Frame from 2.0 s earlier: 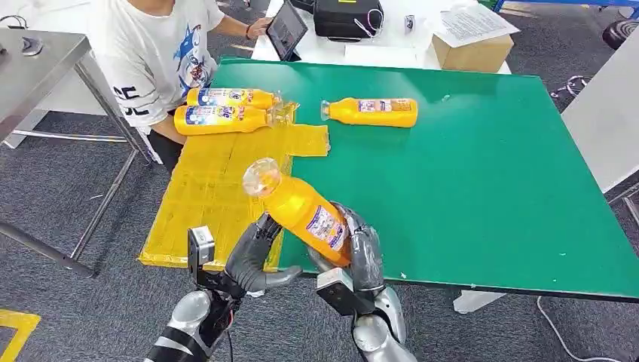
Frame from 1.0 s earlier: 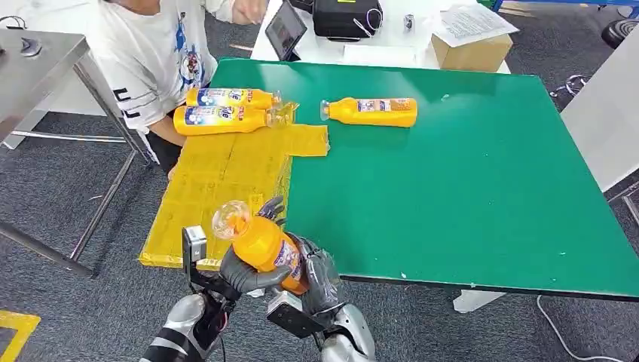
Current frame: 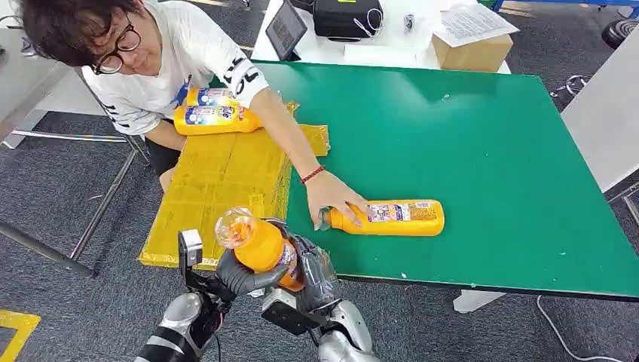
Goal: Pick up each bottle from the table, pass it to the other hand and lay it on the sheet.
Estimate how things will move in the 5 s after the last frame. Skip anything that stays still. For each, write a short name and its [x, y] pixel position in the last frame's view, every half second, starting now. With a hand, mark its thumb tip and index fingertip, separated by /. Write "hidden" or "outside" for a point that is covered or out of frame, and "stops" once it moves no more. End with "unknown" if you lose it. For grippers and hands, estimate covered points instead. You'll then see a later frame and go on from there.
orange detergent bottle: [261, 248] [259, 240] [244, 220] [225, 199] [208, 185] [202, 203] [212, 207] [212, 207] [214, 197] [221, 146] [219, 139]
white printed paper: [471, 24] [471, 24] [464, 20] [455, 16] [448, 12] hidden hidden [203, 14] [218, 11] [232, 19] [224, 28]
left robot hand: [288, 267]/[284, 222] [288, 253]/[281, 211] [269, 236]/[269, 197] [245, 217]/[254, 181] [223, 208]/[241, 175] [216, 226]/[234, 195] [226, 224]/[242, 189] [222, 214]/[231, 180] [188, 175]/[150, 133] [185, 194]/[123, 148] [212, 220]/[169, 170]
right robot hand: [278, 284]/[289, 235] [277, 271]/[289, 212] [312, 247]/[329, 180] [356, 221]/[380, 146] [388, 200]/[414, 120] [368, 201]/[383, 124] [347, 214]/[363, 131] [329, 227]/[348, 138] [285, 236]/[320, 158] [335, 216]/[356, 171] [364, 217]/[388, 182]
human hand on the left: [176, 175]/[167, 194] [177, 173]/[168, 189] outside outside outside outside [169, 34]/[194, 37] [172, 56]/[184, 61] [195, 160]/[180, 178] [182, 139]/[182, 158] [170, 146]/[167, 169]
human hand on the right: [316, 228]/[360, 224] [311, 155]/[343, 161] outside outside outside outside [237, 7]/[244, 6] [216, 8]/[219, 14] [230, 4]/[231, 11] [239, 4]/[234, 16] [244, 10]/[239, 22]

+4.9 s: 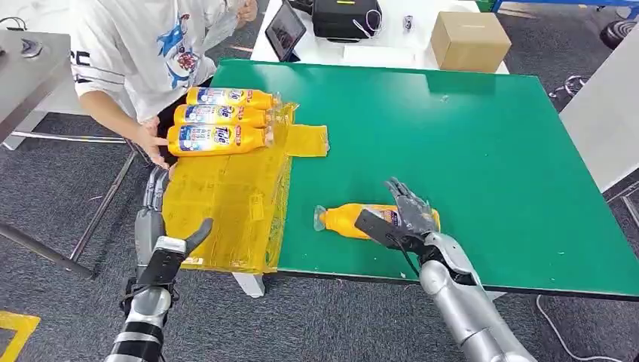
orange detergent bottle: [380, 223] [379, 220] [379, 216] [378, 214] [369, 211] [348, 197] [413, 162] [382, 182] [295, 223] [257, 242] [254, 246]
white printed paper: [224, 27] [224, 34] [228, 35] [237, 32] [242, 32] [238, 34] [240, 33] stops
left robot hand: [210, 220]/[166, 170] [222, 220]/[183, 169] [227, 221]/[190, 170] [234, 222]/[198, 170] [243, 225]/[209, 172] [252, 233]/[221, 176] [280, 236]/[250, 172] [289, 253]/[275, 182] [296, 269]/[290, 197] [297, 276]/[292, 204] [289, 275]/[286, 204]
right robot hand: [363, 216]/[388, 181] [367, 219]/[386, 187] [380, 225]/[390, 188] [387, 229]/[391, 194] [378, 228]/[387, 196] [360, 223]/[370, 187] [396, 196]/[444, 160] [372, 215]/[411, 177] [312, 259]/[327, 212] [284, 278]/[290, 227] [279, 282]/[283, 231]
human hand on the left: [169, 142]/[168, 167] [174, 163]/[164, 179] [175, 163]/[168, 179] stops
human hand on the right: [245, 8]/[240, 20] [243, 19]/[236, 29] [245, 18]/[238, 32] [247, 17]/[240, 33] [246, 18]/[241, 33] stops

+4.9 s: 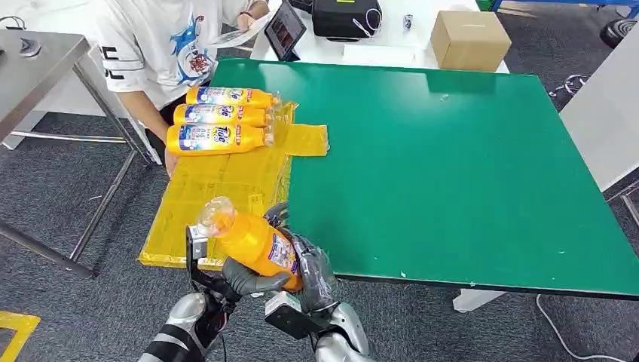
orange detergent bottle: [254, 245] [256, 249] [258, 249] [254, 250] [254, 251] [254, 243] [228, 210] [217, 209] [207, 207] [199, 206] [201, 208]
white printed paper: [243, 31] [243, 31] [242, 31] [240, 31] [241, 31] [241, 30] [242, 28] [279, 19] [317, 11] [348, 6] [349, 10]
left robot hand: [290, 275]/[287, 204] [286, 273]/[284, 202] [288, 271]/[284, 204] [284, 270]/[279, 218] [282, 270]/[274, 226] [285, 259]/[272, 217] [267, 219]/[247, 187] [245, 219]/[238, 189] [223, 220]/[229, 191] [206, 220]/[223, 193] [212, 221]/[229, 189]
right robot hand: [280, 281]/[283, 230] [278, 285]/[283, 236] [279, 285]/[283, 235] [276, 287]/[281, 236] [276, 289]/[282, 236] [268, 284]/[294, 221] [282, 266]/[297, 196] [309, 261]/[329, 178] [336, 256]/[361, 160] [354, 253]/[384, 147] [341, 255]/[365, 153]

